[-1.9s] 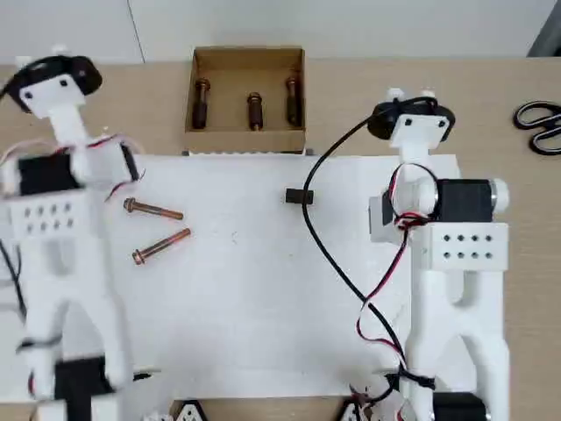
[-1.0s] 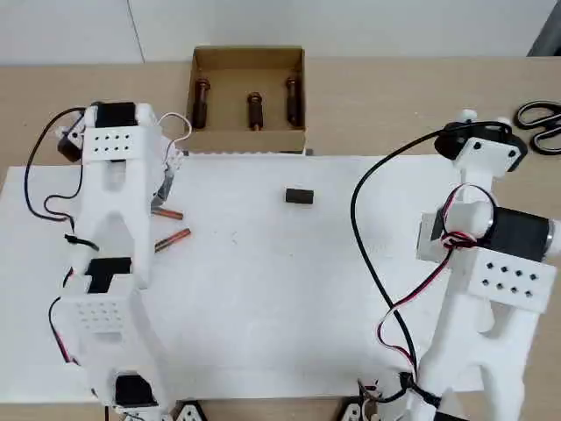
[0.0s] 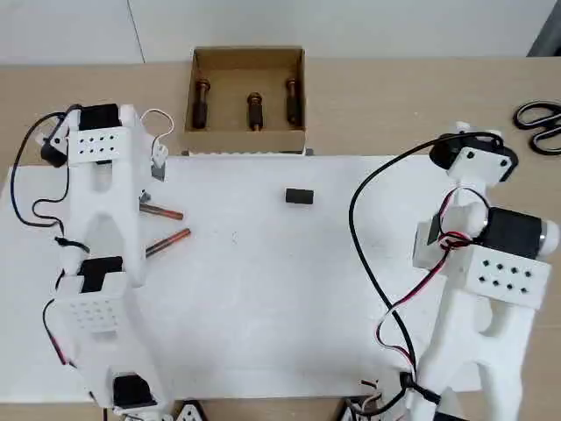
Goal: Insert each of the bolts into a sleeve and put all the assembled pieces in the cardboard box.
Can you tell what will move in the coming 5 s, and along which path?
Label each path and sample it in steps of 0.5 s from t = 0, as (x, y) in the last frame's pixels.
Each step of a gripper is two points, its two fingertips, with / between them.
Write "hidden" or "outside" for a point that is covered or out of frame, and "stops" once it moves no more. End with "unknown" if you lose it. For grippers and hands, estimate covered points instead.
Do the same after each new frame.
copper bolt: (153, 210) (153, 210) (153, 210) (153, 175) (154, 141) (155, 107) (115, 104) (103, 149) (120, 203) (151, 221) (204, 219)
black sleeve: hidden hidden hidden hidden hidden (440, 229) (426, 236) (383, 249) (327, 253) (284, 257) (265, 265)
left gripper: (142, 201)/(162, 180) (138, 207)/(154, 189) (134, 212)/(146, 197) (135, 172)/(147, 160) (136, 133)/(148, 123) (138, 93)/(149, 86) (101, 97)/(120, 95) (90, 140)/(110, 139) (101, 193)/(120, 189) (126, 214)/(144, 206) (181, 210)/(199, 203)
right gripper: (434, 246)/(449, 251) (434, 246)/(449, 251) (434, 246)/(449, 251) (432, 242)/(449, 246) (431, 238)/(450, 241) (430, 233)/(451, 236) (416, 238)/(437, 238) (374, 252)/(393, 246) (319, 258)/(337, 249) (276, 263)/(292, 252) (258, 272)/(273, 259)

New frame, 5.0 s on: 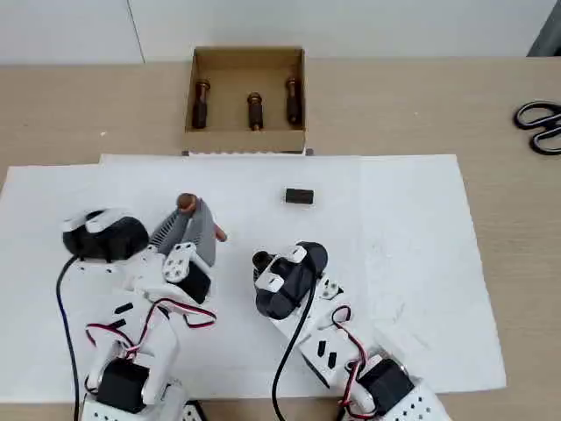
copper bolt: (204, 219) (237, 232) (248, 240) (254, 252) (259, 261) (260, 263) (266, 265) (276, 263) (302, 245) (328, 226) (309, 168)
black sleeve: (265, 265) (265, 265) (266, 266) (266, 266) (261, 266) (261, 265) (267, 266) (276, 263) (302, 245) (328, 226) (308, 167)
left gripper: (181, 210)/(199, 203) (216, 220)/(235, 215) (229, 227)/(247, 222) (236, 241)/(255, 236) (243, 253)/(263, 251) (244, 252)/(266, 254) (237, 239)/(264, 245) (225, 229)/(253, 237) (190, 230)/(211, 234) (156, 232)/(168, 231) (156, 232)/(168, 231)
right gripper: (258, 272)/(273, 259) (258, 272)/(273, 259) (259, 273)/(273, 259) (259, 273)/(273, 258) (255, 273)/(269, 259) (255, 272)/(269, 258) (259, 273)/(274, 258) (268, 270)/(283, 255) (293, 249)/(310, 239) (317, 229)/(337, 222) (299, 170)/(317, 163)

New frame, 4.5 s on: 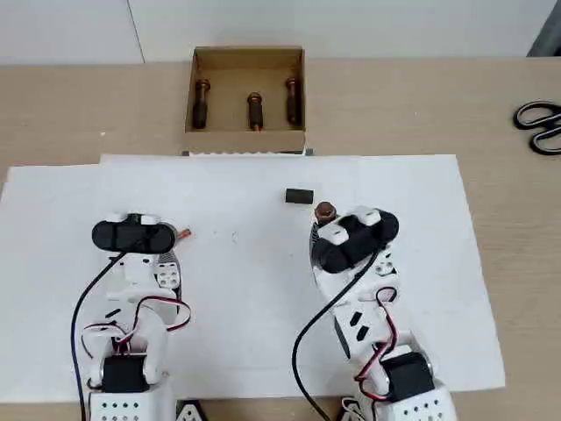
copper bolt: (328, 226) (309, 168) (290, 110) (279, 95) (273, 108) (274, 109) stops
black sleeve: (328, 226) (308, 167) (289, 108) (277, 92) (271, 105) (273, 106) stops
assembled bolt with black sleeve: (255, 113) (255, 113) (255, 113) (255, 113) (255, 113) (243, 115) (231, 117) (224, 118) stops
right gripper: (317, 229)/(337, 222) (299, 170)/(317, 163) (282, 111)/(297, 105) (271, 96)/(284, 89) (265, 111)/(277, 101) (272, 128)/(287, 119) (280, 145)/(297, 137) (286, 163)/(301, 153) (291, 183)/(297, 167) (295, 203)/(293, 182) (299, 204)/(296, 185)

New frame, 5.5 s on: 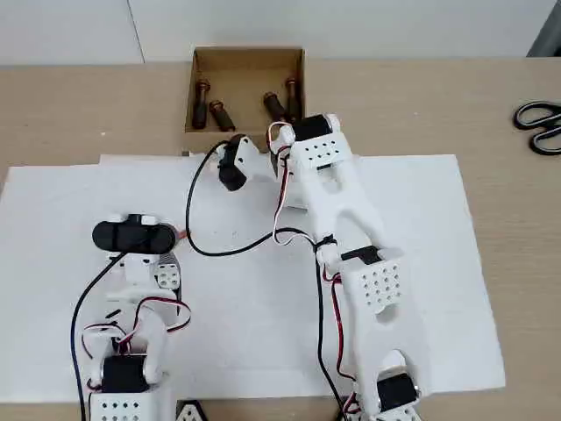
copper bolt: (161, 246) (161, 246) (161, 246) (161, 246) (161, 246) (161, 246) (161, 246) (161, 246) (160, 243) (157, 239) (137, 239)
white paper sheet: (230, 261) (230, 261) (230, 261) (230, 261) (230, 261) (230, 261) (230, 261) (230, 261) (230, 261) (228, 262) (215, 266)
left gripper: (156, 232)/(168, 231) (156, 232)/(168, 231) (156, 232)/(168, 231) (151, 235)/(163, 234) (125, 212)/(139, 211) (125, 203)/(140, 194) (144, 236)/(160, 215) (147, 259)/(166, 232) (144, 261)/(162, 233) (142, 257)/(159, 232) (127, 248)/(137, 233)
right gripper: (299, 203)/(297, 189) (310, 173)/(315, 161) (334, 148)/(346, 141) (374, 193)/(389, 189) (395, 238)/(410, 237) (410, 248)/(425, 250) (416, 264)/(431, 266) stops

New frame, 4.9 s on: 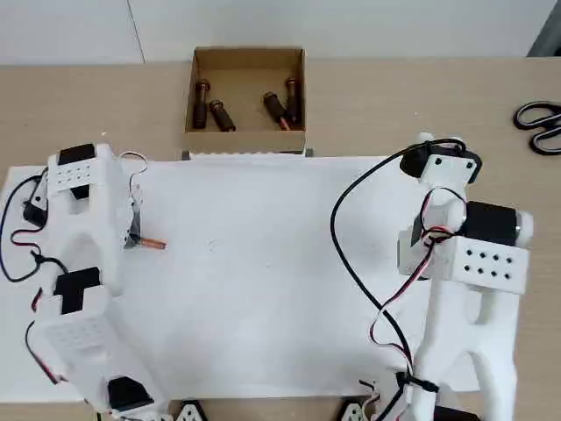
copper bolt: (137, 239) (136, 239) (139, 234) (139, 234) (139, 234) (139, 234) (137, 229) (142, 207) (164, 167) (158, 117) (135, 96)
black sleeve: (424, 268) (424, 268) (424, 268) (424, 268) (424, 268) (424, 268) (424, 268) (424, 268) (421, 236) (402, 234) (389, 248)
left gripper: (128, 247)/(137, 233) (124, 253)/(140, 232) (122, 239)/(144, 203) (120, 243)/(138, 214) (119, 247)/(133, 225) (119, 243)/(130, 225) (118, 232)/(127, 217) (124, 204)/(133, 193) (151, 153)/(163, 148) (147, 103)/(164, 101) (122, 86)/(146, 86)
right gripper: (417, 264)/(432, 267) (417, 264)/(432, 267) (417, 264)/(432, 267) (417, 264)/(432, 267) (417, 264)/(432, 267) (417, 264)/(432, 267) (417, 264)/(432, 267) (417, 264)/(432, 267) (413, 237)/(430, 238) (392, 239)/(412, 236) (378, 252)/(400, 246)

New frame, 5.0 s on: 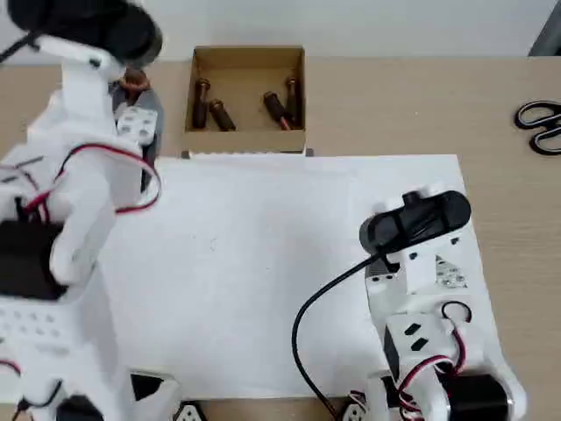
copper bolt: (135, 96) (146, 181) (171, 225) (208, 241) (231, 246) (242, 245) (246, 248) (248, 250) (254, 257) (261, 266) (266, 274)
black sleeve: (389, 248) (335, 263) (291, 277) (267, 284) (260, 284) (258, 282) (261, 279) (265, 276) stops
left gripper: (122, 86)/(146, 86) (133, 171)/(156, 168) (152, 215)/(172, 209) (184, 229)/(202, 221) (207, 233)/(226, 226) (219, 232)/(238, 226) (223, 234)/(243, 228) (225, 236)/(245, 230) (231, 242)/(252, 241) (237, 251)/(260, 260) (239, 257)/(265, 276)
right gripper: (378, 252)/(400, 246) (326, 269)/(345, 259) (283, 283)/(299, 271) (260, 290)/(275, 277) (254, 290)/(268, 277) (252, 289)/(266, 275) (255, 286)/(269, 273) (258, 283)/(273, 270) stops

